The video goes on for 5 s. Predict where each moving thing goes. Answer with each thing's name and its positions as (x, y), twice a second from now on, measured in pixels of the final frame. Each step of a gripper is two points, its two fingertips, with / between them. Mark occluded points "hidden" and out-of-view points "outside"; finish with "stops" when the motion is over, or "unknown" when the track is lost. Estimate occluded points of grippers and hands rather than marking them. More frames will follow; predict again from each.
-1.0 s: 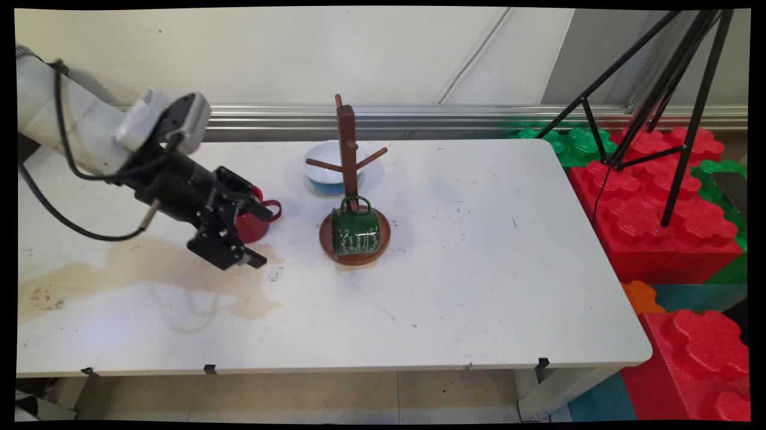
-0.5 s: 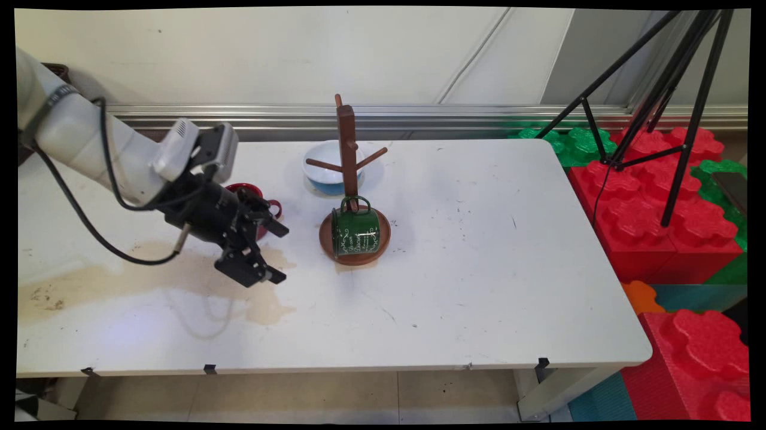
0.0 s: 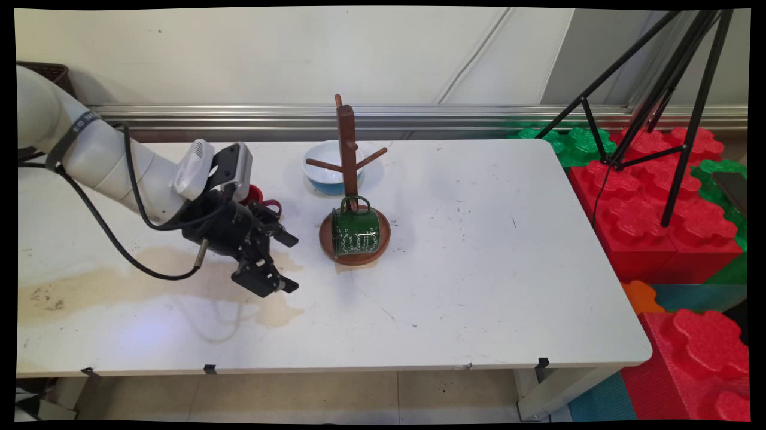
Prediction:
black robot gripper: (297, 242)/(297, 288) (307, 236)/(310, 282) (316, 233)/(323, 277) (320, 237)/(327, 280) (324, 238)/(332, 281) (329, 238)/(338, 281) (336, 235)/(344, 277) (341, 235)/(349, 272) (344, 237)/(354, 267) (346, 242)/(352, 259) (348, 247)/(351, 252)

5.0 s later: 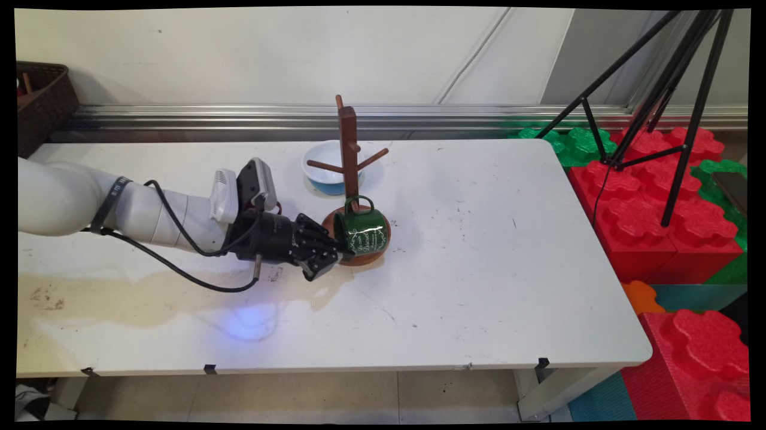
green mug with white lettering: (361, 228) (365, 225) (369, 228) (371, 240) (372, 269) (360, 267) (341, 267) (322, 266) (300, 264) (277, 262) (268, 261)
black robot gripper: (348, 247)/(351, 252) (353, 245)/(356, 251) (354, 248)/(357, 254) (353, 258)/(355, 264) (349, 267)/(348, 273) (338, 263)/(336, 269) (320, 260)/(318, 266) (303, 258)/(300, 264) (282, 257)/(278, 263) (260, 256)/(257, 262) (252, 255)/(249, 261)

